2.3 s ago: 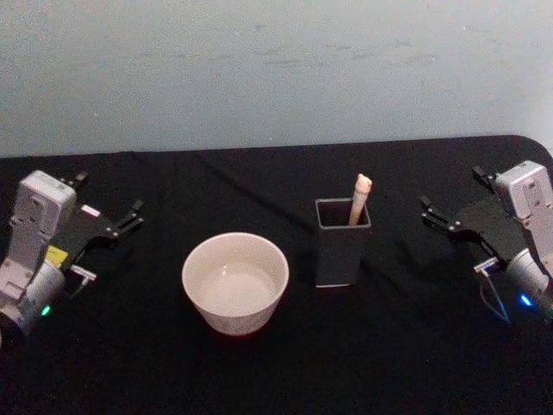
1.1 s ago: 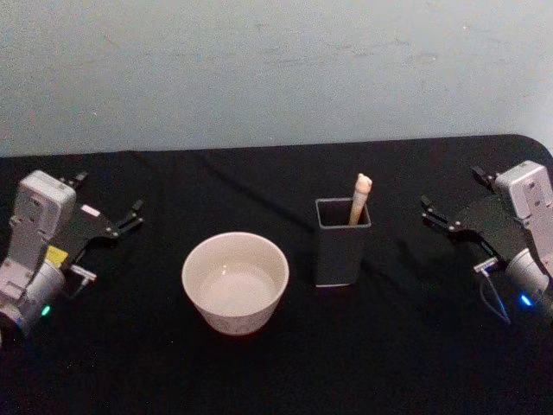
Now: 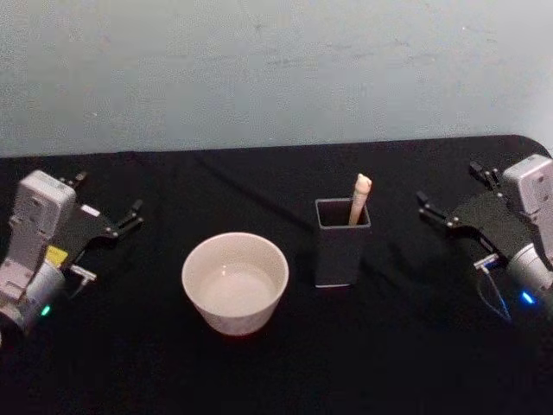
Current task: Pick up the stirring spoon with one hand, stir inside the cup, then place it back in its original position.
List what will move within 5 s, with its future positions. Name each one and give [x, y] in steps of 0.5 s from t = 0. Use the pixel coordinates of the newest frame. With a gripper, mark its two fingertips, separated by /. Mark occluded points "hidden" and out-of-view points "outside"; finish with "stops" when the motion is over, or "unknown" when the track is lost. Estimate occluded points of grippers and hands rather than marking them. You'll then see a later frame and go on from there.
metal spoon with cream handle: [351, 224] [351, 224] [351, 224] [351, 224] [351, 224] [351, 224] [350, 224] [346, 207] [344, 164] [295, 175] [251, 225]
robot's right gripper: [423, 196]/[473, 168] [382, 206]/[425, 178] [347, 209]/[387, 182] [336, 199]/[377, 175] [339, 196]/[374, 176] [349, 191]/[365, 181] [353, 189]/[362, 184] [347, 173]/[356, 167] [356, 119]/[366, 112] [306, 136]/[315, 126] [251, 196]/[258, 184]

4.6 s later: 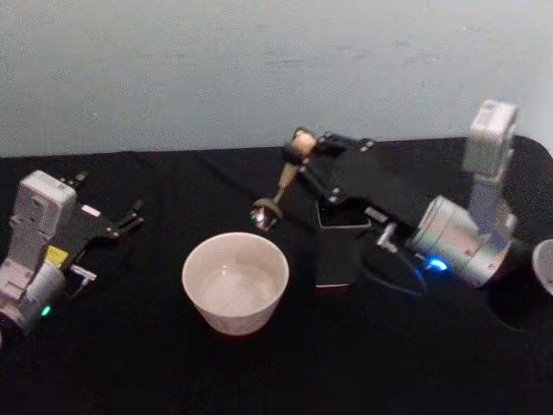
metal spoon with cream handle: [283, 181] [250, 230] [244, 249] [249, 247] [242, 254] [234, 261] [245, 246] [260, 257] [240, 258] [234, 252] [245, 250]
robot's right gripper: [287, 149]/[296, 139] [247, 205]/[254, 194] [238, 224]/[245, 212] [252, 218]/[259, 207] [254, 248]/[261, 236] [229, 233]/[236, 222] [239, 218]/[247, 207] [254, 231]/[261, 219] [231, 255]/[238, 242] [227, 220]/[234, 209] [240, 216]/[248, 205]

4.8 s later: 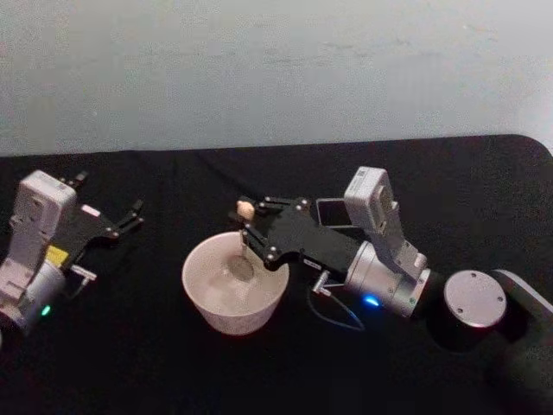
metal spoon with cream handle: [242, 242] [248, 262] [238, 275] [230, 252] [240, 243] [253, 251] [239, 268] [232, 262] [241, 239] [256, 214] [295, 163]
robot's right gripper: [235, 215]/[243, 204] [251, 225]/[259, 214] [231, 254]/[238, 242] [220, 223]/[227, 212] [235, 214]/[243, 203] [250, 218]/[257, 207] [234, 250]/[241, 238] [218, 227]/[225, 215] [234, 217]/[242, 206] [252, 192]/[260, 180] [301, 132]/[310, 120]

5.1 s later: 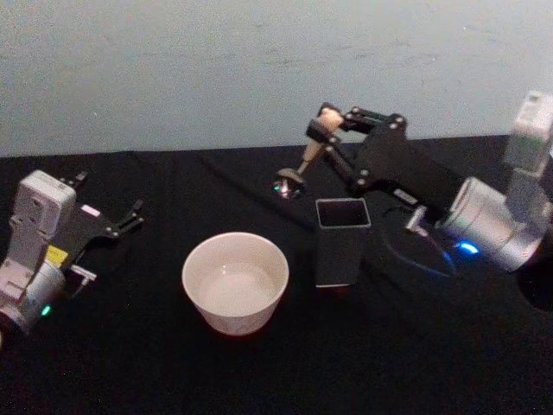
metal spoon with cream handle: [308, 155] [355, 162] [354, 186] [352, 207] [350, 215] [347, 223] [346, 229] [348, 226] stops
robot's right gripper: [316, 124]/[325, 112] [364, 131]/[373, 119] [365, 149]/[374, 139] [354, 173]/[362, 165] [346, 190]/[354, 182] [346, 199]/[354, 192] [346, 200]/[355, 193] [337, 206]/[360, 186] [331, 213]/[368, 181] [358, 146]/[402, 119] [388, 178]/[436, 162]

